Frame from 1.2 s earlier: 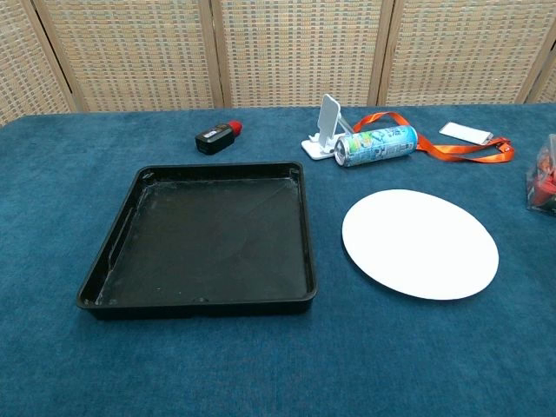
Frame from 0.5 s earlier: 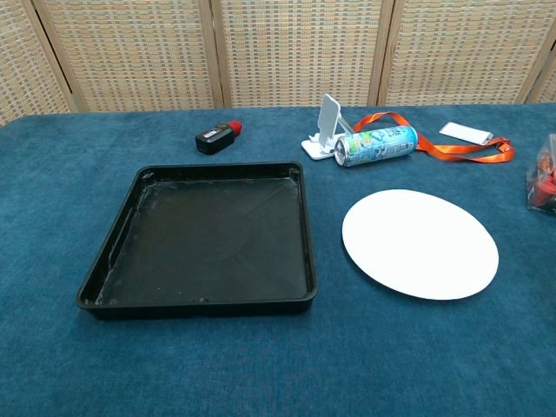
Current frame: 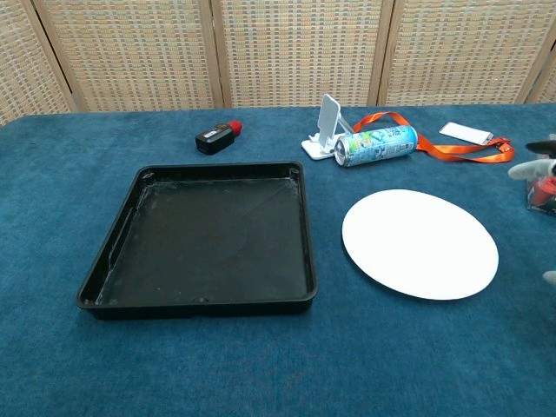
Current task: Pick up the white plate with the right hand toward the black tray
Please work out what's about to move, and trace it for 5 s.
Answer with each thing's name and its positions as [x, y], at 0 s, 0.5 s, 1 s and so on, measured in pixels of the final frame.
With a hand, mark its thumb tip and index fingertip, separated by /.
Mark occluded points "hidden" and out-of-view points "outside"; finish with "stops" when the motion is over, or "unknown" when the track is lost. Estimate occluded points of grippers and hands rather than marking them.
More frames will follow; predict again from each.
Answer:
white plate: [420, 244] [420, 244] [418, 242] [415, 239] [414, 240] [413, 238] [411, 229] [417, 216] [409, 188] [324, 160] [232, 143]
right robot hand: [545, 276]/[510, 173] [474, 290]/[446, 214] [452, 298]/[427, 227] [450, 297]/[425, 227] [448, 299]/[425, 230] [440, 295]/[418, 230] [433, 273]/[426, 246] [429, 251]/[439, 244] [419, 223]/[434, 220] [338, 197]/[352, 193] [249, 180]/[263, 175]

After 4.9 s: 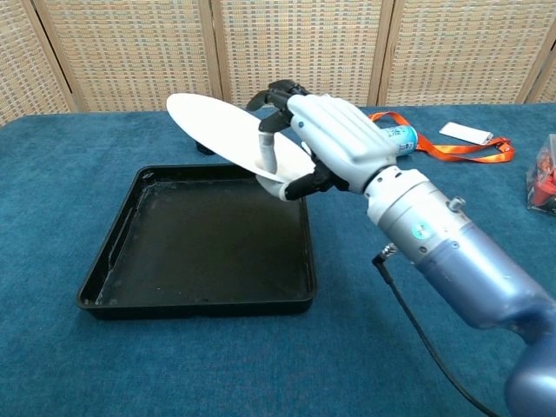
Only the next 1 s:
white plate: [242, 138] [194, 162] [216, 222]
right robot hand: [258, 176]/[272, 171] [213, 196]/[225, 190] [243, 216]/[228, 161]

